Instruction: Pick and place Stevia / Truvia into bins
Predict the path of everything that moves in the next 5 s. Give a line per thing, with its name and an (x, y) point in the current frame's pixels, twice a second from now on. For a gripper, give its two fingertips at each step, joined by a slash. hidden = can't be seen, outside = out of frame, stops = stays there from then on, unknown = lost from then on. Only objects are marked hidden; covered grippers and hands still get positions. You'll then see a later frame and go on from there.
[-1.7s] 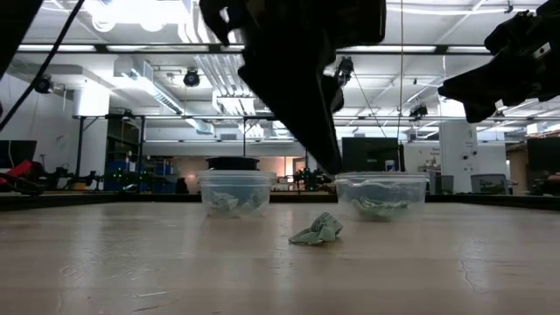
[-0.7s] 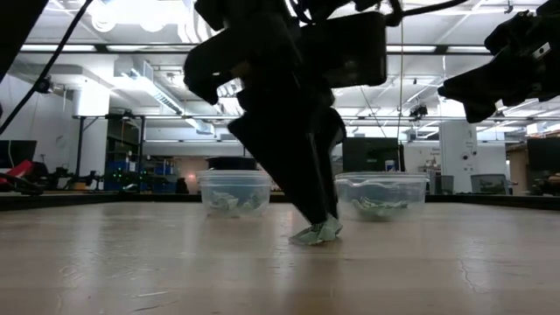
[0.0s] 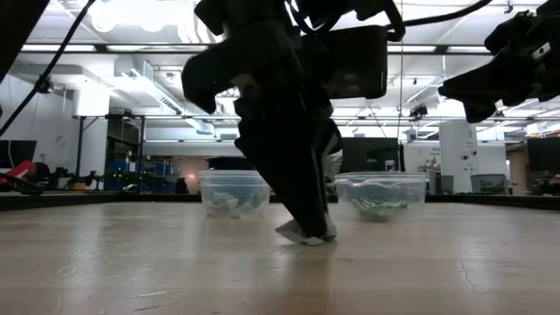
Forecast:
crumpled green sweetener packet: (308, 230) (304, 179) (299, 128) (251, 131) (251, 134) (242, 192) (240, 204) stops
robot's left gripper: (328, 234)/(327, 234) (353, 161)/(354, 161) (304, 124)/(304, 124) (250, 131)/(250, 131) (250, 136)/(251, 136) (241, 139)/(260, 135) (290, 102)/(309, 93) (306, 42)/(312, 16) (259, 39)/(264, 22) (201, 51)/(202, 33) (165, 52)/(162, 34)

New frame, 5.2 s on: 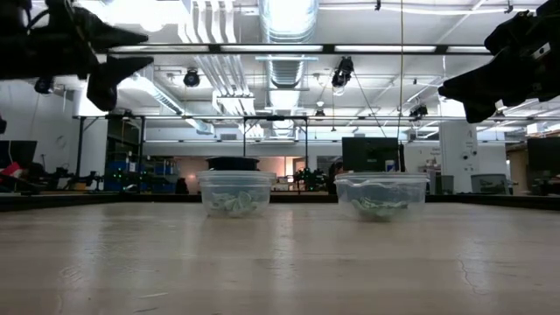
robot's left gripper: (157, 63)/(154, 47) (156, 80)/(153, 66) (154, 80)/(148, 70) (139, 86)/(125, 78) (139, 104)/(124, 97) (140, 114)/(126, 108) stops

